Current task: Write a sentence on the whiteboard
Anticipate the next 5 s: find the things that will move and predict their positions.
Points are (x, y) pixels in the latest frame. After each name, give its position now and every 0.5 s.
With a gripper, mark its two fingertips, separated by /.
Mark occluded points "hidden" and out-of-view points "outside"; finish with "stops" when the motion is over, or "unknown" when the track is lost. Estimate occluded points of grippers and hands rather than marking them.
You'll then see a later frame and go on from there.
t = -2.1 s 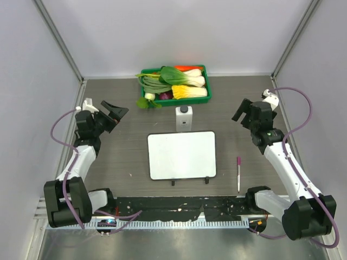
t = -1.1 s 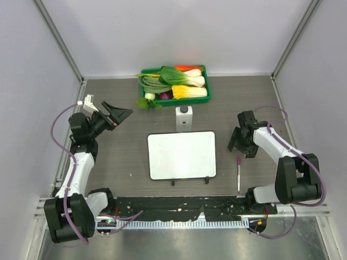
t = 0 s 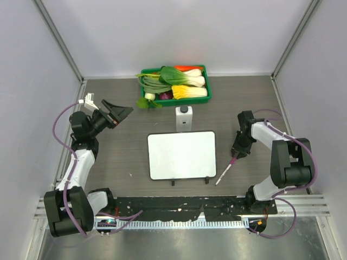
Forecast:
white marker with magenta cap: (226, 171) (224, 170) (225, 171) (238, 138) (225, 121) (209, 109) (203, 102) (203, 103) (203, 105) stops
robot's left gripper: (126, 114)/(132, 108) (127, 115)/(132, 109) (126, 112)/(134, 106) (142, 111)/(157, 110) (156, 112)/(169, 112) (179, 111)/(182, 113) (195, 121)/(197, 123) (195, 122)/(195, 122) (193, 122)/(193, 122) (192, 127)/(192, 127) (192, 127)/(192, 127)
robot's right gripper: (233, 157)/(237, 158) (225, 159)/(236, 164) (228, 166)/(229, 166) (243, 130)/(243, 130) (236, 109)/(237, 109) (208, 103)/(208, 103) (205, 97)/(205, 97) (201, 99)/(208, 102) (197, 110)/(201, 109) (193, 114)/(193, 113) (193, 114)/(193, 114)

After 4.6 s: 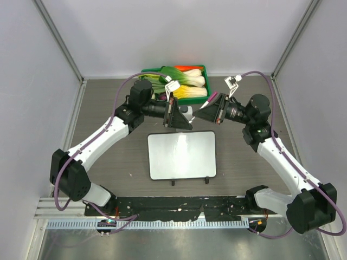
white marker with magenta cap: (203, 107) (203, 107) (203, 109) (203, 111) (205, 117) (211, 133) (213, 137) stops
robot's left gripper: (192, 127)/(192, 127) (192, 127)/(192, 127) (192, 128)/(192, 128) (191, 128)/(192, 129) (181, 124)/(189, 130) (157, 132)/(171, 134) (151, 131)/(167, 132) (146, 133)/(163, 133) (137, 142)/(152, 137) (148, 144)/(157, 140) (151, 144)/(156, 143)
robot's right gripper: (193, 114)/(193, 114) (192, 116)/(192, 115) (190, 119)/(191, 117) (191, 118)/(191, 118) (196, 123)/(196, 123) (204, 140)/(205, 139) stops

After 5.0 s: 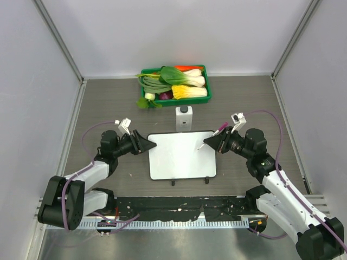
white marker with magenta cap: (213, 136) (211, 135) (211, 135) (211, 135) (211, 135) (211, 135) (210, 135) (205, 136) (198, 135) (190, 133) (181, 130)
small black-framed whiteboard: (182, 155) (188, 154) (193, 154) stops
robot's left gripper: (152, 145)/(156, 144) (161, 143)/(161, 143) (165, 144)/(165, 144) (161, 146)/(166, 148) (156, 144)/(164, 146) (153, 144)/(162, 146) (153, 144)/(162, 146) (153, 145)/(162, 146) (159, 147)/(164, 148) (163, 149)/(165, 149) (164, 151)/(165, 151)
robot's right gripper: (205, 140)/(206, 140) (204, 140)/(205, 139) (203, 139)/(204, 139) (203, 139)/(204, 139) (204, 139)/(205, 139) (204, 139)/(205, 138) (204, 139)/(204, 139) (203, 139)/(204, 139) (191, 140)/(192, 139) (177, 138)/(178, 137) (174, 135)/(175, 134)

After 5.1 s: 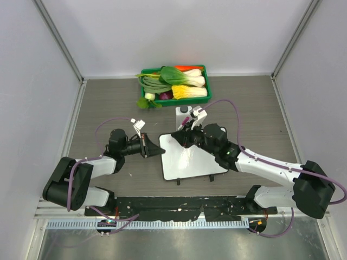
robot's right gripper: (173, 134)/(174, 133) (170, 132)/(172, 131) (170, 132)/(172, 131) (171, 137)/(172, 136) (172, 139)/(173, 138) (173, 133)/(175, 132) (174, 132)/(175, 132) (177, 138)/(179, 137) (177, 135)/(179, 135) (179, 132)/(180, 131) (181, 133)/(182, 132)

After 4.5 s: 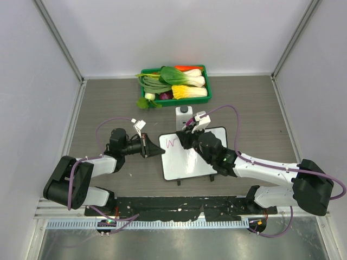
white marker with magenta cap: (183, 129) (185, 131) (187, 132) (188, 134) (187, 135) (187, 136) (188, 133) (189, 135) (191, 136) (190, 134) (190, 133)
robot's right gripper: (179, 131)/(180, 131) (181, 133)/(182, 132) (181, 134)/(183, 133) (183, 136)/(184, 135) (180, 137)/(181, 137) (182, 138)/(183, 138) (183, 135)/(184, 135) (183, 138)/(185, 138) (185, 138)/(187, 138) (184, 136)/(185, 135) (185, 135)/(186, 134)

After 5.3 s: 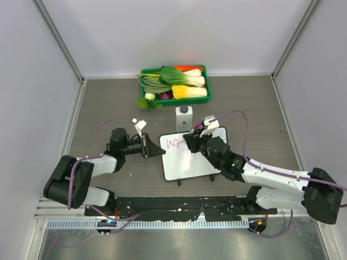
white marker with magenta cap: (190, 133) (191, 135) (192, 134) (192, 133) (194, 132) (195, 132) (194, 135) (195, 136) stops
robot's right gripper: (185, 135)/(187, 134) (186, 138)/(188, 138) (186, 138)/(188, 137) (187, 134)/(189, 133) (189, 135)/(190, 134) (189, 134)/(191, 134) (188, 135)/(190, 135) (189, 140)/(190, 139) (191, 135)/(192, 135) stops

